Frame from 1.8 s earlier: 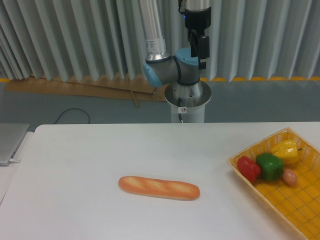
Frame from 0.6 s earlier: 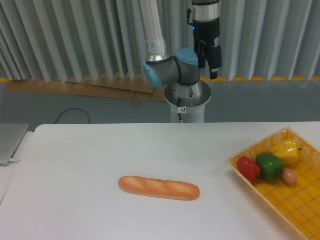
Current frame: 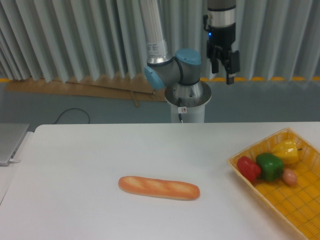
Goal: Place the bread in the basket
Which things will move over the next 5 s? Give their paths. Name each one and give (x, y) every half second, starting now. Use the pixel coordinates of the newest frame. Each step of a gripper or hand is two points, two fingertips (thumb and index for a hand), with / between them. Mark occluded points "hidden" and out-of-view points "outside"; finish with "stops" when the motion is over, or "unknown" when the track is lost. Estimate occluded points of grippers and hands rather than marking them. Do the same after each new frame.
red bell pepper: (249, 169) (249, 169) (249, 169) (249, 169) (249, 169) (252, 165) (256, 158) (238, 154) (210, 153) (181, 152) (178, 152)
green bell pepper: (270, 166) (270, 166) (270, 166) (270, 166) (270, 166) (278, 164) (279, 153) (266, 156) (248, 167) (230, 179) (224, 218)
yellow bell pepper: (286, 152) (286, 152) (286, 152) (286, 152) (286, 152) (291, 150) (298, 150) (300, 151) stops
brown egg: (290, 177) (290, 177) (290, 177) (290, 177) (290, 177) (295, 180) (298, 181) stops
yellow wicker basket: (296, 185) (296, 185) (296, 185) (296, 185) (296, 185) (298, 185) (300, 183) stops
hand on the left: outside outside outside outside outside (301, 147)/(280, 149) (292, 151)/(267, 159) (279, 154)/(253, 162) (262, 167)/(235, 171) (245, 180)/(216, 180) (249, 190)/(220, 189)
gripper: (230, 83)/(216, 73) (241, 97)/(223, 87) (250, 104)/(231, 94) (260, 108)/(240, 97) (243, 117)/(225, 106) (209, 135)/(196, 120) (189, 159)/(179, 141) (181, 178)/(172, 160) (183, 188)/(174, 169) (173, 202)/(164, 182) (165, 198)/(157, 178)

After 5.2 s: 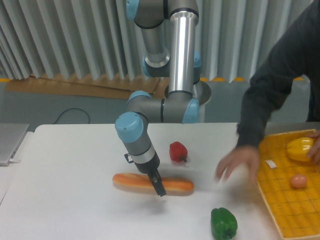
baguette bread: (153, 183) (153, 188) (153, 187) (159, 186) (169, 182) (171, 180) stops
hand on the left: (253, 182)/(225, 180) (319, 116)/(313, 118) (319, 106)/(318, 104) outside (315, 27)/(310, 23) (318, 16)/(312, 13) (317, 8)/(309, 4) outside outside outside (292, 81)/(273, 83)
gripper: (164, 195)/(156, 176) (164, 195)/(156, 177) (164, 197)/(159, 185) (169, 196)/(164, 185) (184, 188)/(177, 178) stops

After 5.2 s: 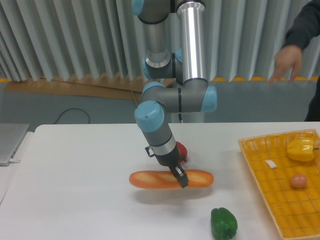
baguette bread: (171, 179) (171, 179) (171, 179) (173, 179) (179, 177) (187, 174) (197, 168) (209, 162) (225, 157) (247, 153) (264, 153)
hand on the left: (292, 81)/(273, 83) (287, 118)/(270, 121) (289, 121)/(273, 123) (283, 99)/(261, 98) (295, 73)/(278, 71) outside outside outside outside outside outside
gripper: (185, 186)/(178, 176) (185, 186)/(178, 176) (185, 186)/(178, 176) (186, 186)/(179, 176) (193, 183)/(185, 174) (201, 181)/(192, 172) (211, 175)/(201, 167) (224, 166)/(215, 157) (237, 165)/(227, 155) (263, 159)/(254, 149) (280, 158)/(270, 148)

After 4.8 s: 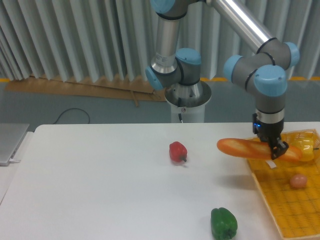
baguette bread: (259, 151) (273, 158) (285, 161) (295, 163) (301, 167) (298, 170) (300, 167) stops
brown egg: (298, 181) (298, 181) (298, 181) (301, 179) (304, 176) stops
gripper: (274, 157)/(265, 147) (289, 165)/(279, 154) (300, 171)/(290, 160) (312, 165)/(298, 157) outside/(306, 162) (319, 167)/(294, 154) (315, 160)/(288, 148) (282, 169)/(260, 153) (274, 171)/(255, 153) (262, 174)/(243, 156) (263, 172)/(244, 155)

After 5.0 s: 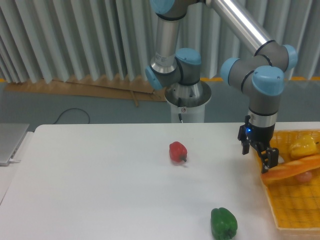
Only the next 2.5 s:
gripper: (263, 172)/(244, 155) (259, 170)/(245, 151) (241, 173)/(230, 153) (240, 174)/(230, 154) (236, 176)/(225, 156) (235, 183)/(221, 164)

